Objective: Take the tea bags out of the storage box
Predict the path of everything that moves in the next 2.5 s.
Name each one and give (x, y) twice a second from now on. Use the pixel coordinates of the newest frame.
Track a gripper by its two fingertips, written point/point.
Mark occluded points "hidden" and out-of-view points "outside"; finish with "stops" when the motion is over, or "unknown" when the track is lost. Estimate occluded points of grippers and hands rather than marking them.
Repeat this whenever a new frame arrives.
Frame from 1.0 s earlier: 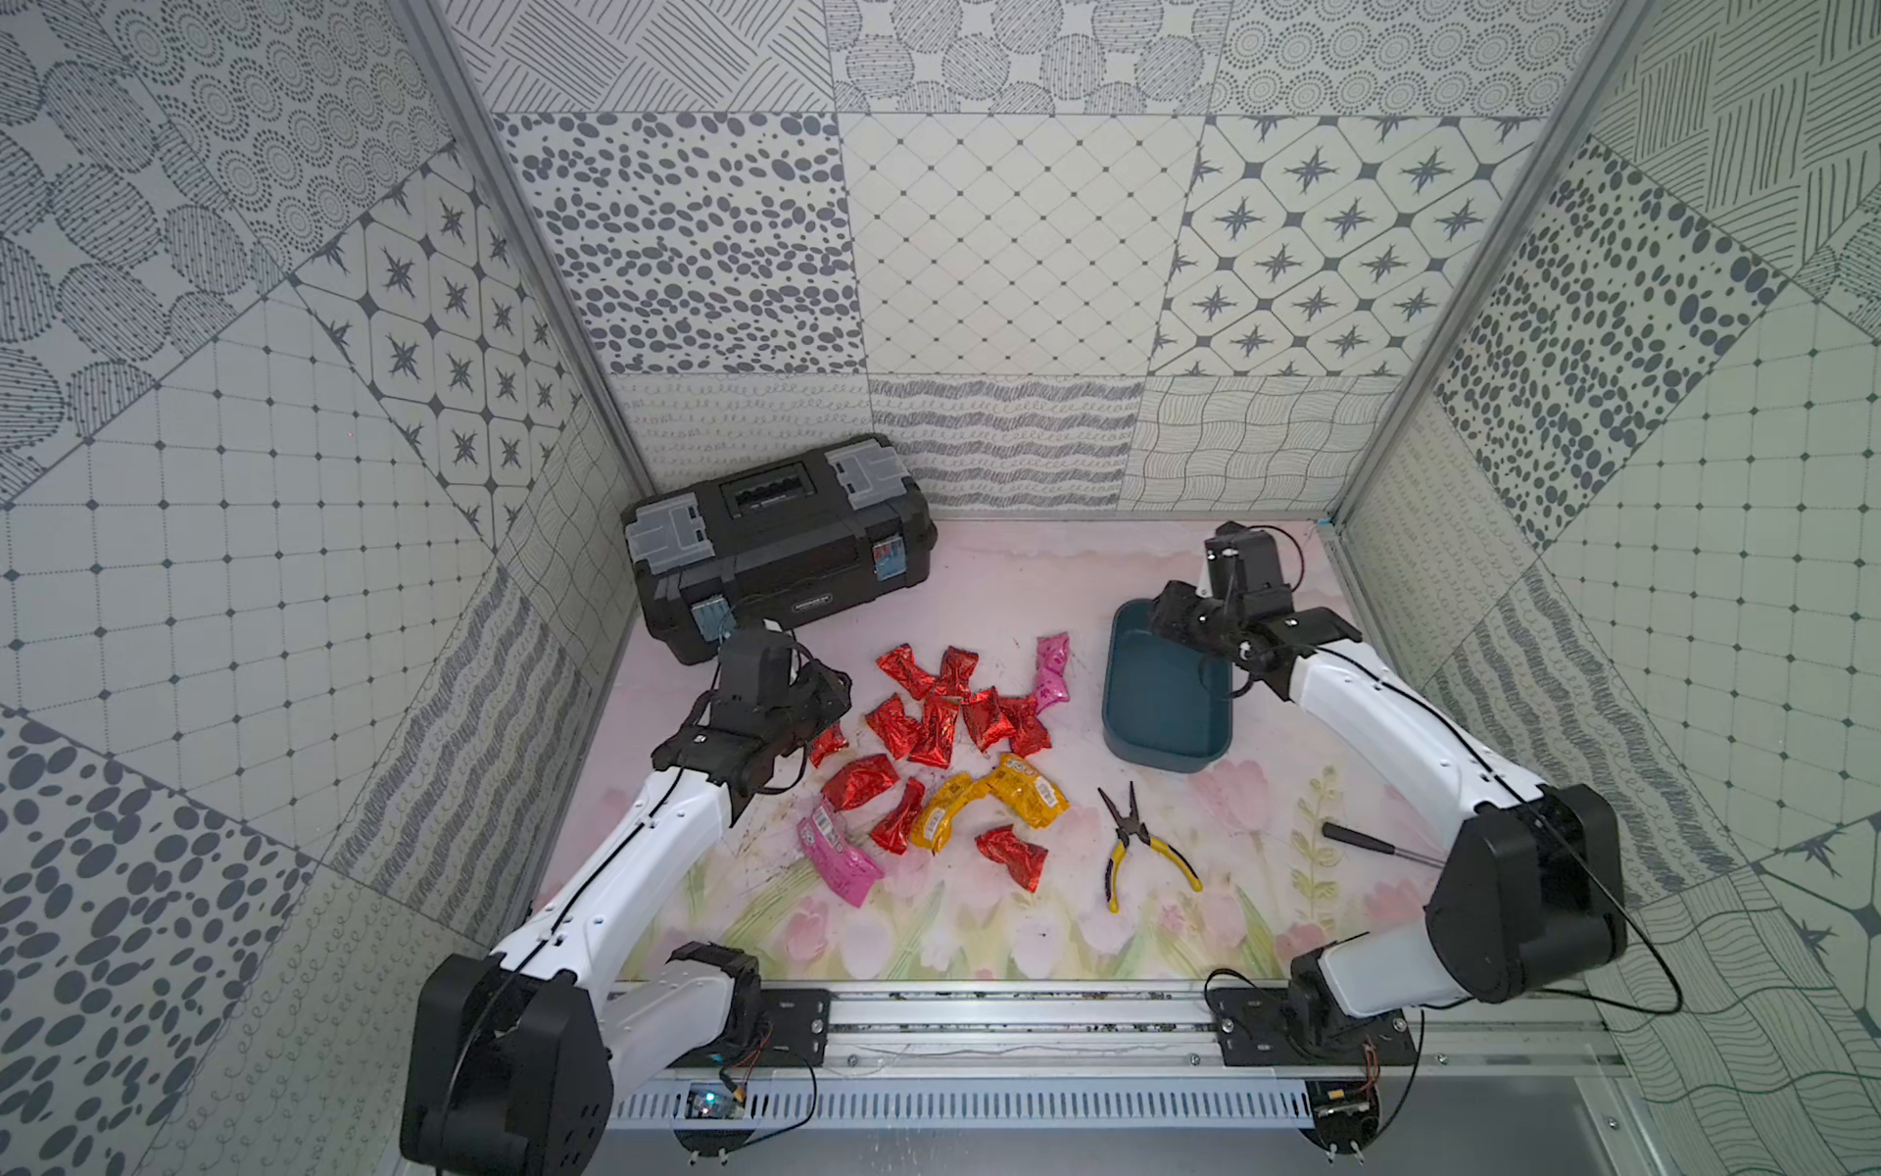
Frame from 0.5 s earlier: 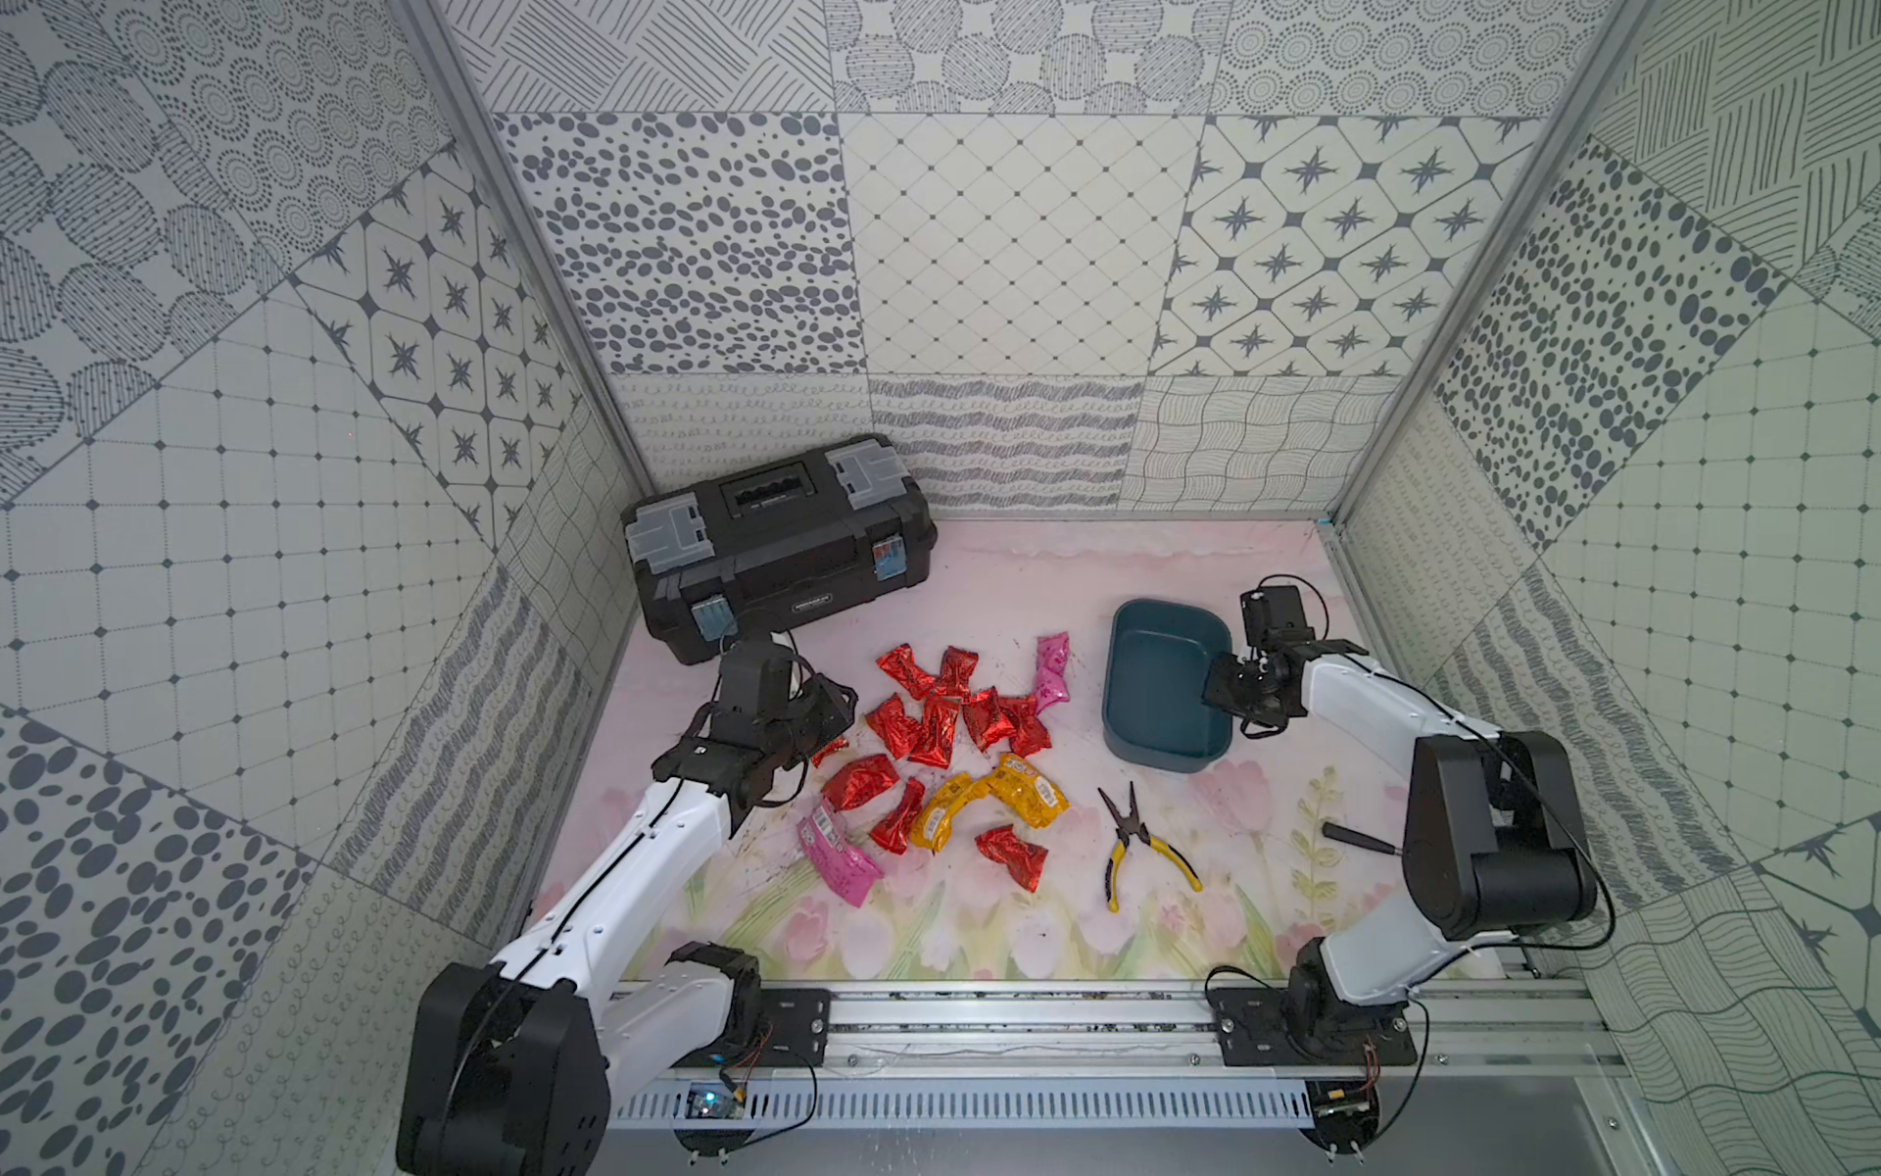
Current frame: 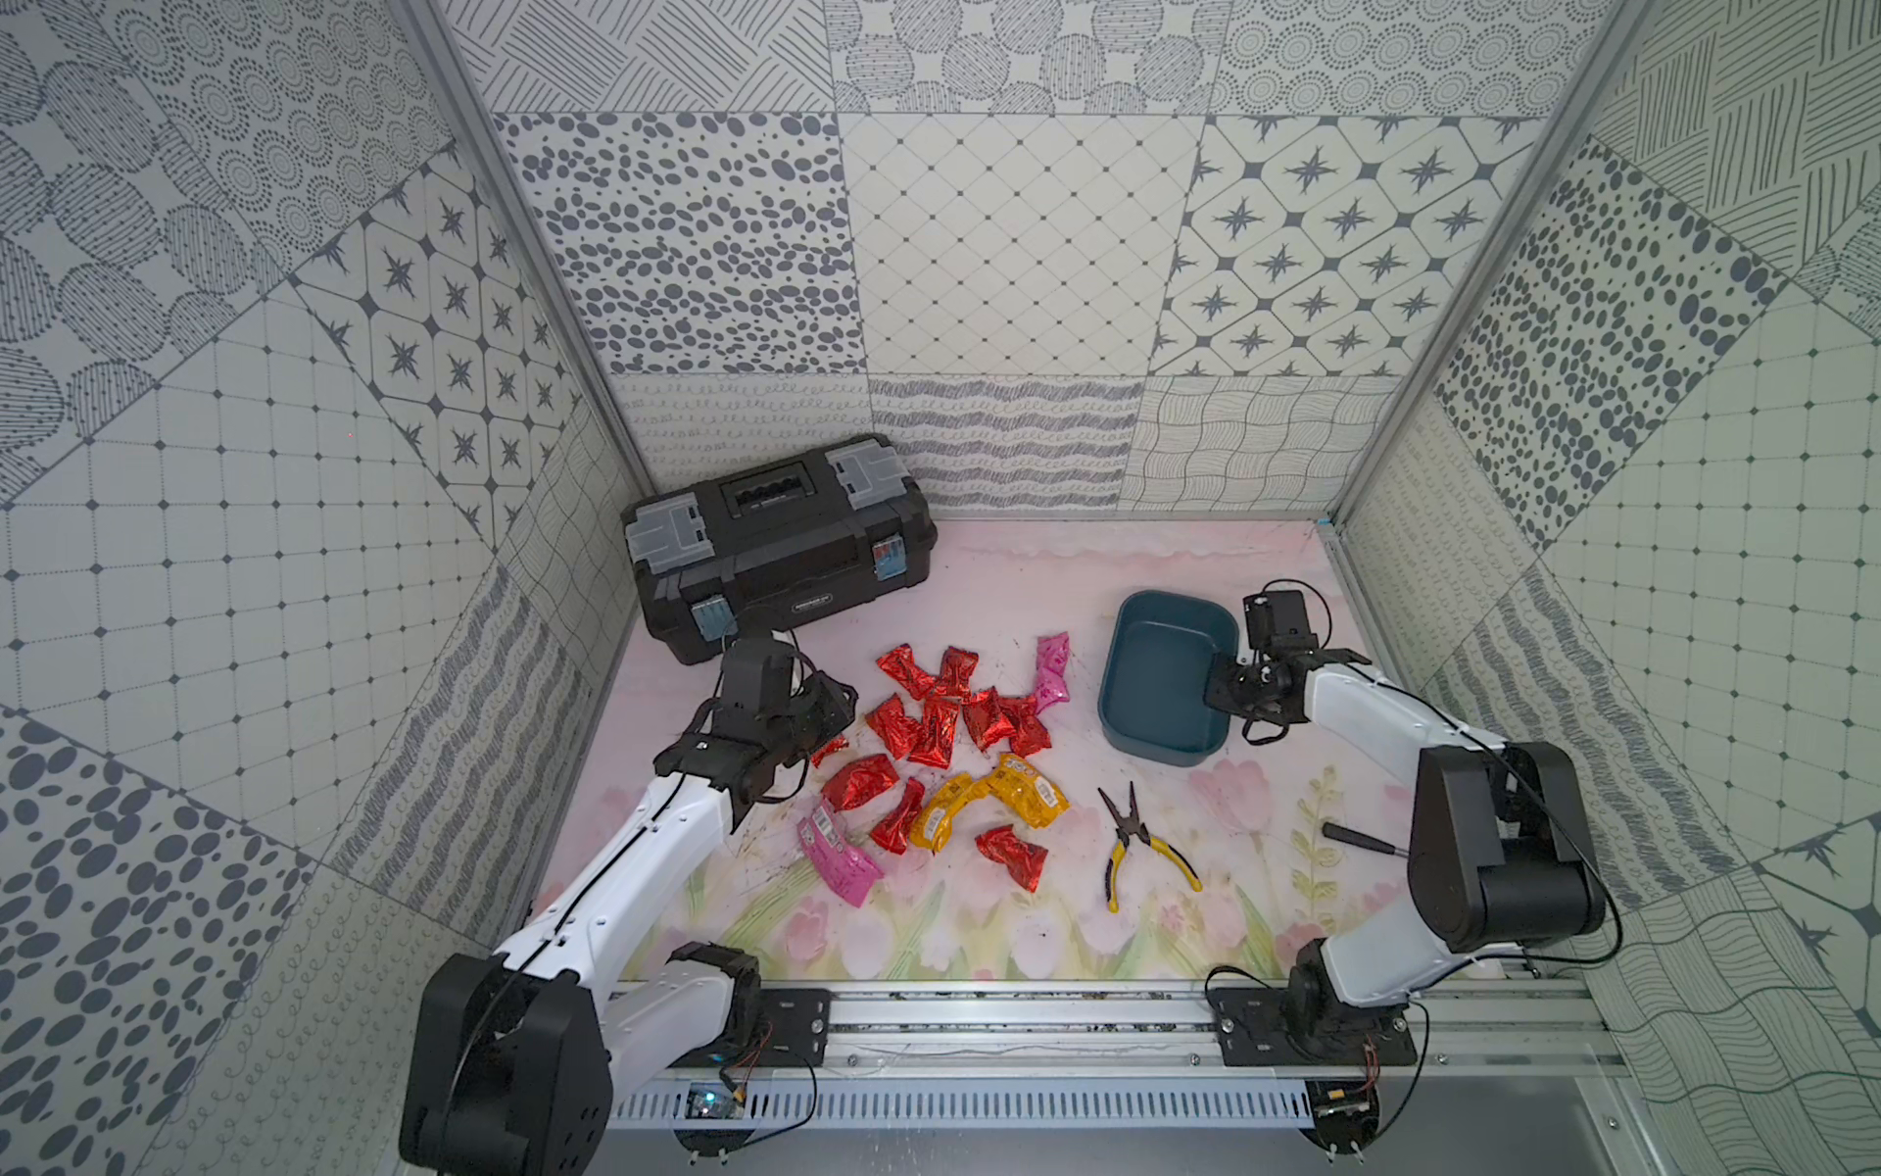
left gripper: (835, 700)/(849, 720) (830, 700)/(844, 720) (808, 702)/(827, 723) (791, 691)/(816, 709) (801, 696)/(821, 720) (817, 706)/(830, 737)
right gripper: (1211, 697)/(1223, 676) (1196, 697)/(1203, 674) (1193, 692)/(1202, 671) (1200, 667)/(1209, 633) (1213, 683)/(1220, 644) (1226, 709)/(1232, 671)

